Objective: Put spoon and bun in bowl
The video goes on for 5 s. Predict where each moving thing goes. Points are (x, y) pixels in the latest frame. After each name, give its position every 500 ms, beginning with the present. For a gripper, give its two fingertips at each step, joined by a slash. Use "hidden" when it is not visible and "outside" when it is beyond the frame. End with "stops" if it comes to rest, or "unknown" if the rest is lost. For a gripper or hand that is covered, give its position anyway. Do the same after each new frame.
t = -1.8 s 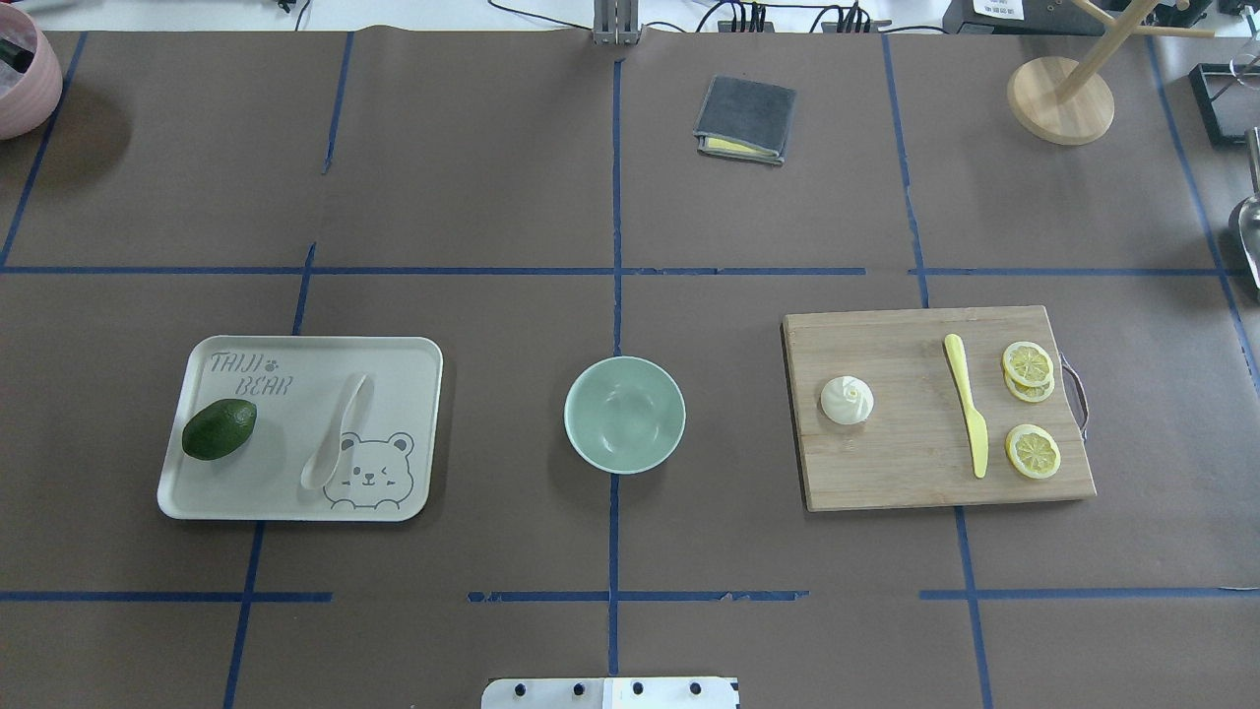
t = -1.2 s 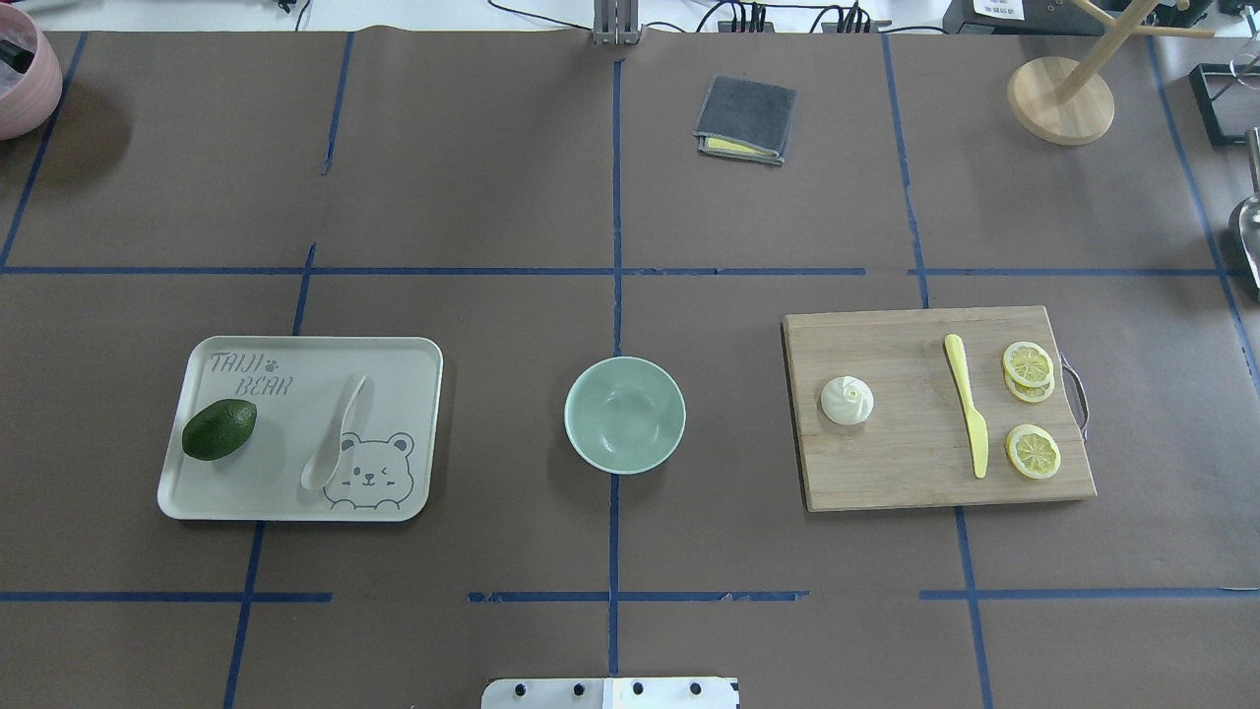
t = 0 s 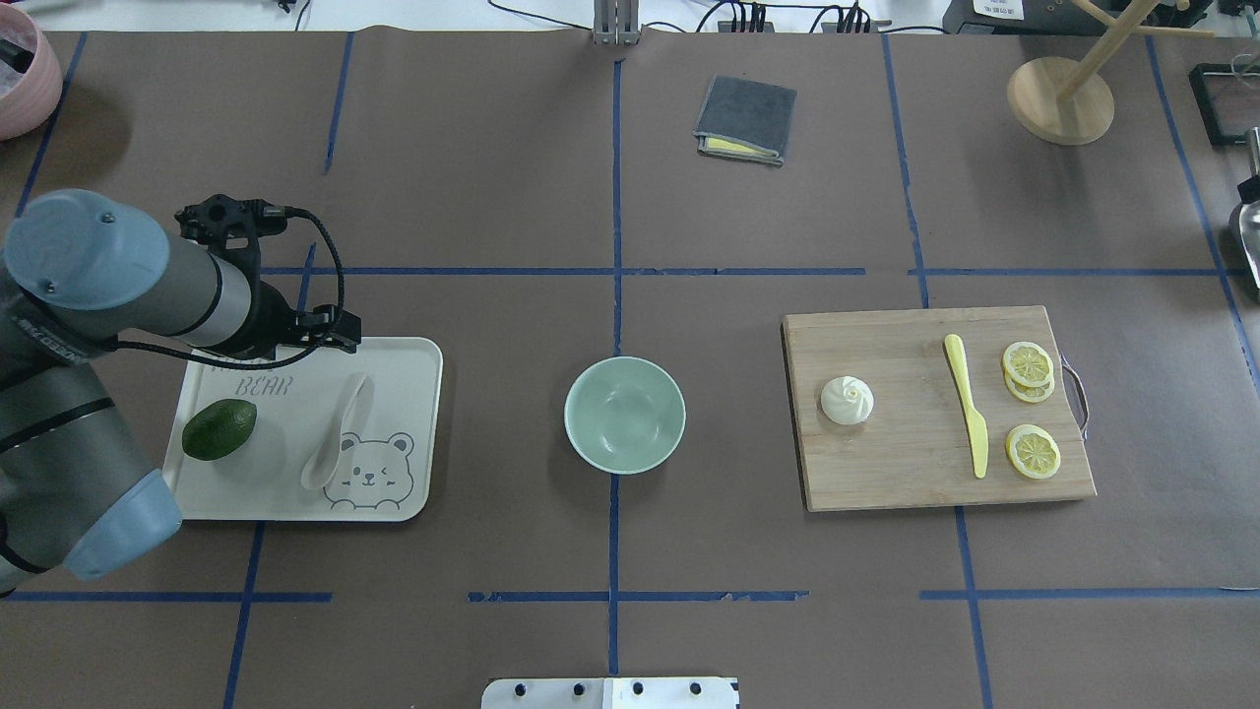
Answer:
white ceramic spoon: (333, 435) (333, 435) (333, 435) (333, 435) (332, 437) (331, 439) (333, 439) (363, 428) (418, 401) (455, 385) (476, 375)
robot's left gripper: (276, 349)/(351, 344) (305, 385)/(374, 381) (312, 396)/(377, 393) (316, 403)/(373, 401) (331, 413)/(372, 411) (330, 421)/(352, 421) (337, 419)/(343, 419) (369, 400)/(374, 400) (431, 366)/(436, 366) (467, 346)/(472, 344) (477, 341)/(482, 340)
robot's right gripper: (1242, 196)/outside (1173, 199)/(1246, 207) (1119, 213)/(1195, 224) (1093, 217)/(1169, 229) (1079, 216)/(1155, 228) (1072, 219)/(1148, 231) (1065, 223)/(1141, 235) (973, 255)/(1048, 265) (868, 328)/(941, 338) (816, 386)/(888, 390) (815, 400)/(882, 403)

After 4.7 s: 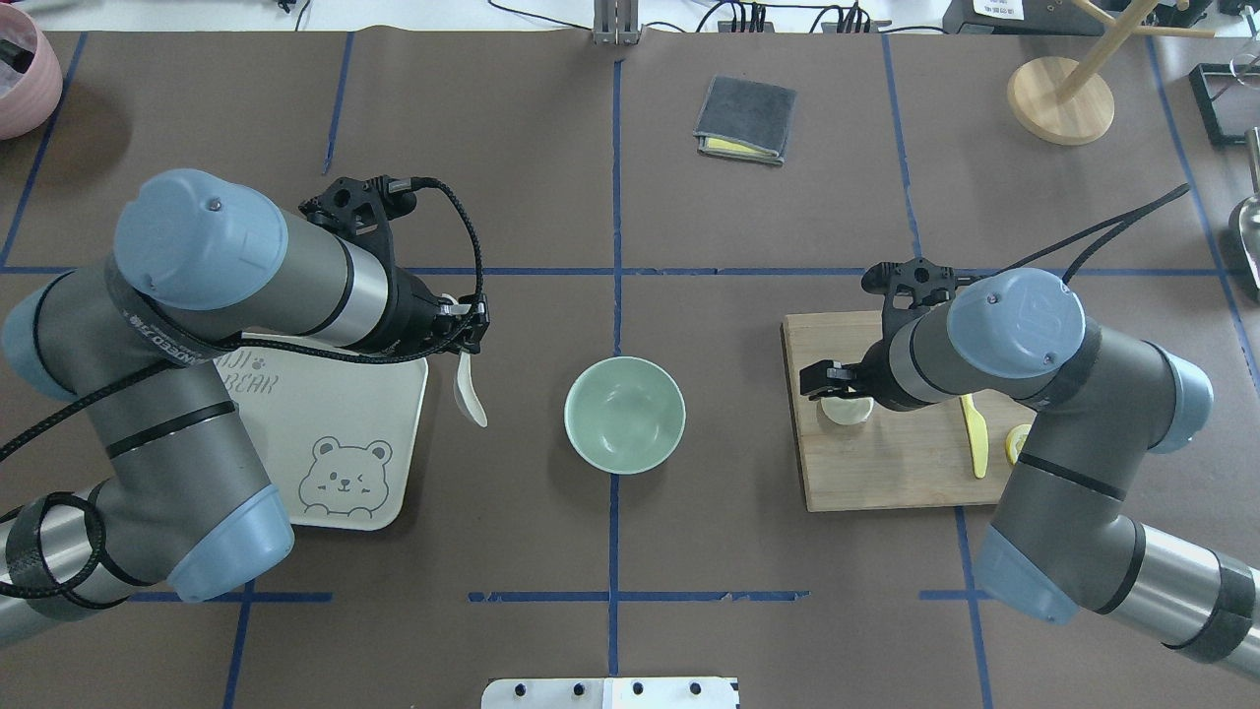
white ceramic spoon: (467, 380) (487, 373) (536, 365) (587, 379) (619, 392) (624, 401) stops
white steamed bun: (847, 400) (847, 399) (847, 394) (854, 370) (850, 354) (816, 351) (756, 352) (653, 403) (626, 415) (610, 420) (596, 425)
robot's left gripper: (470, 344)/(476, 342) (479, 341)/(484, 339) (531, 339)/(535, 336) (590, 354)/(595, 351) (604, 356)/(611, 352) (553, 347)/(617, 314) (411, 252)/(490, 232) (207, 159)/(296, 165) (53, 132)/(147, 156) outside/(39, 163) outside
robot's right gripper: (813, 394)/(884, 398) (822, 401)/(872, 404) (843, 391)/(856, 392) (852, 367)/(860, 367) (845, 355)/(852, 355) (819, 345)/(826, 345) (748, 351)/(756, 352) (651, 398)/(658, 399) (617, 407)/(655, 413) (594, 395)/(672, 408) (609, 369)/(687, 383)

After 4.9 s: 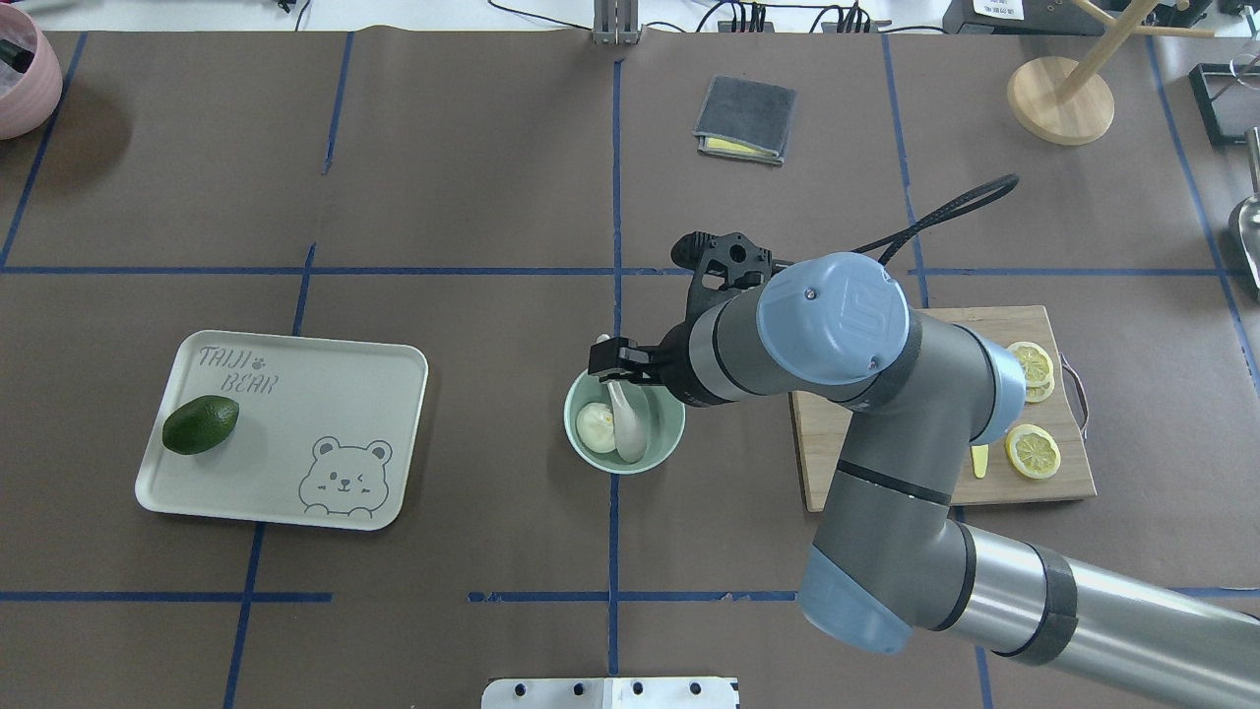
robot's right gripper: (605, 375)/(683, 389) (692, 312)/(772, 320) (923, 237)/(1003, 232) (1152, 225)/(1229, 214) outside outside outside stops

